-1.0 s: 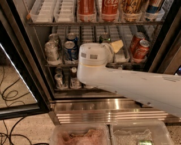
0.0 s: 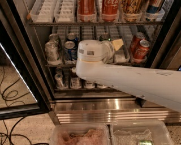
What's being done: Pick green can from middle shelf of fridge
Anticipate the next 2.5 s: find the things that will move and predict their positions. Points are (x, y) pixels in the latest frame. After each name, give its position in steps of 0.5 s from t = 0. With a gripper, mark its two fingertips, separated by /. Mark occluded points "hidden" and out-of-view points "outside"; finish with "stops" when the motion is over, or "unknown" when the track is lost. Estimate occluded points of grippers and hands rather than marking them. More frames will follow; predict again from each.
green soda can: (106, 51) (106, 51) (106, 51) (106, 51) (108, 50) (111, 48)
robot gripper: (122, 42)/(96, 45) (118, 44)/(99, 46) (116, 44)/(100, 47) (115, 44)/(100, 47) (115, 42)/(101, 45) (117, 39)/(103, 41)

